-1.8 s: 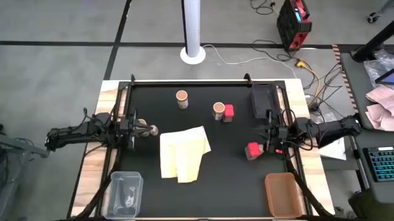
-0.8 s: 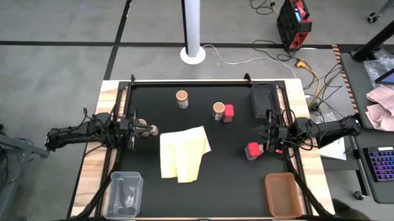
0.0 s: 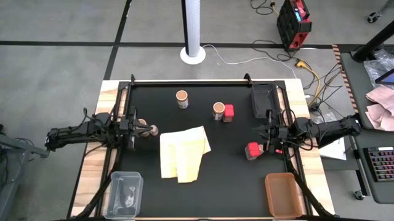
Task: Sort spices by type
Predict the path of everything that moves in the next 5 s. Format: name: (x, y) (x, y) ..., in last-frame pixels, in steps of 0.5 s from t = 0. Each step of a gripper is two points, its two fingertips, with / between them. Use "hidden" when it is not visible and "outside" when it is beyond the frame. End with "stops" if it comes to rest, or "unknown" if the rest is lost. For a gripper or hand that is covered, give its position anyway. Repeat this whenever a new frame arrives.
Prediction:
left gripper: (152, 128)/(152, 128) (152, 128)/(152, 128) (152, 128)/(152, 128) (154, 123)/(154, 124) (156, 118)/(156, 119) (159, 114)/(159, 115) (161, 122)/(161, 123) (163, 127)/(163, 129) (164, 127)/(164, 128) stops
right gripper: (253, 129)/(257, 134) (253, 129)/(257, 134) (253, 129)/(257, 134) (251, 121)/(253, 124) (250, 113)/(250, 115) (247, 112)/(246, 114) (243, 120)/(242, 122) (240, 124)/(240, 125) (239, 122)/(240, 125) (238, 120)/(240, 124) (237, 114)/(237, 121)

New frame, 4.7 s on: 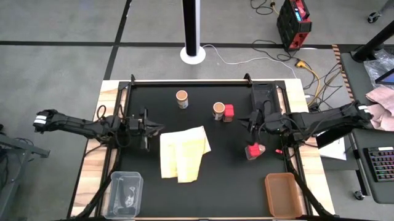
round spice jar with tan lid: (219, 111) (219, 111) (219, 111) (219, 111) (219, 111) (219, 110) (219, 103) (219, 97) (251, 84) (263, 87) (262, 89)
right gripper: (238, 119)/(239, 123) (237, 110)/(236, 119) (237, 101)/(233, 114) (231, 101)/(227, 115) (225, 104)/(221, 116) (220, 104)/(217, 115) (221, 99)/(217, 110) (221, 93)/(217, 104) (253, 80)/(249, 90) (265, 83)/(260, 93) (265, 85)/(259, 95)

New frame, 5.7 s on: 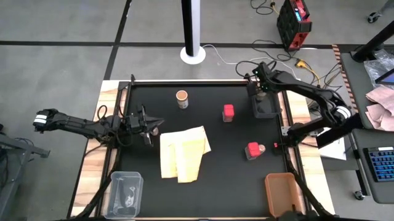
left gripper: (164, 120)/(164, 121) (164, 120)/(164, 121) (164, 120)/(164, 121) (164, 120)/(164, 121) (164, 120)/(164, 121) (164, 120)/(164, 121) (165, 120)/(165, 121) (165, 120)/(165, 121) (165, 120)/(165, 121) (167, 127)/(167, 128) (169, 137)/(169, 138)
right gripper: (263, 88)/(257, 98) (263, 87)/(257, 97) (264, 86)/(256, 97) (265, 84)/(256, 96) (253, 90)/(246, 102) (237, 97)/(232, 111) (230, 102)/(226, 115) (225, 105)/(222, 118) (225, 105)/(222, 119) (224, 107)/(222, 121) (228, 109)/(227, 124)

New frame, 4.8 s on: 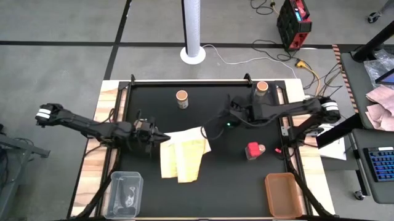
square spice jar with red cap: hidden (228, 113) (228, 113) (228, 113) (228, 113) hidden (223, 112) (211, 140) (207, 145) (204, 150) (202, 150)
left gripper: (171, 137)/(171, 138) (167, 137)/(167, 139) (158, 134)/(157, 136) (152, 131)/(151, 133) (152, 131)/(152, 133) (155, 127)/(154, 129) (167, 134)/(166, 137) (183, 136)/(183, 142) (187, 137)/(186, 147) (191, 139)/(190, 151) (192, 139)/(191, 153)
right gripper: (226, 109)/(225, 123) (231, 110)/(230, 124) (232, 110)/(232, 124) (229, 109)/(229, 123) (226, 109)/(226, 121) (227, 109)/(227, 119) (224, 108)/(224, 119) (215, 136)/(212, 147) (212, 140)/(209, 151) (208, 145)/(206, 156) (205, 145)/(204, 157)

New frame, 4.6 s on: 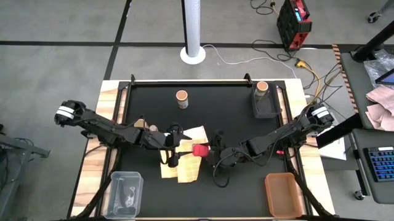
square spice jar with red cap: (204, 151) (201, 150) (198, 149) (196, 149) (191, 155) (182, 166) (180, 170) (181, 171) (184, 171) (188, 170) (191, 170)
left gripper: (192, 139)/(191, 152) (192, 139)/(191, 154) (192, 140)/(190, 155) (190, 142)/(188, 154) (185, 151)/(185, 161) (179, 160)/(178, 172) (178, 164)/(177, 177) (178, 165)/(177, 177) (177, 163)/(177, 178) (177, 166)/(176, 181) (178, 171)/(176, 186)
right gripper: (207, 146)/(206, 157) (205, 144)/(203, 156) (202, 143)/(201, 156) (199, 142)/(199, 155) (194, 142)/(196, 161) (191, 149)/(193, 168) (182, 158)/(186, 176) (179, 162)/(185, 178) (185, 163)/(187, 177) (192, 163)/(190, 177) (196, 163)/(194, 176)

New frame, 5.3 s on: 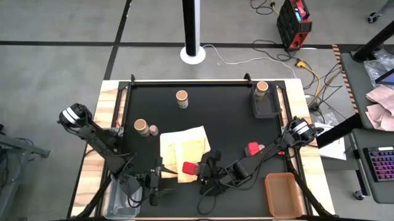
square spice jar with red cap: (193, 169) (193, 171) (192, 172) (192, 172) (188, 172) (173, 183) (144, 185) (125, 186) (127, 186) (129, 186) (130, 186)
left gripper: (178, 174)/(175, 188) (184, 168)/(181, 183) (191, 165)/(189, 180) (192, 165)/(190, 179) (187, 166)/(185, 179) (173, 176)/(170, 190) (144, 178)/(142, 192) (125, 178)/(124, 192) (127, 179)/(126, 192) (129, 179)/(129, 192) (130, 177)/(129, 195)

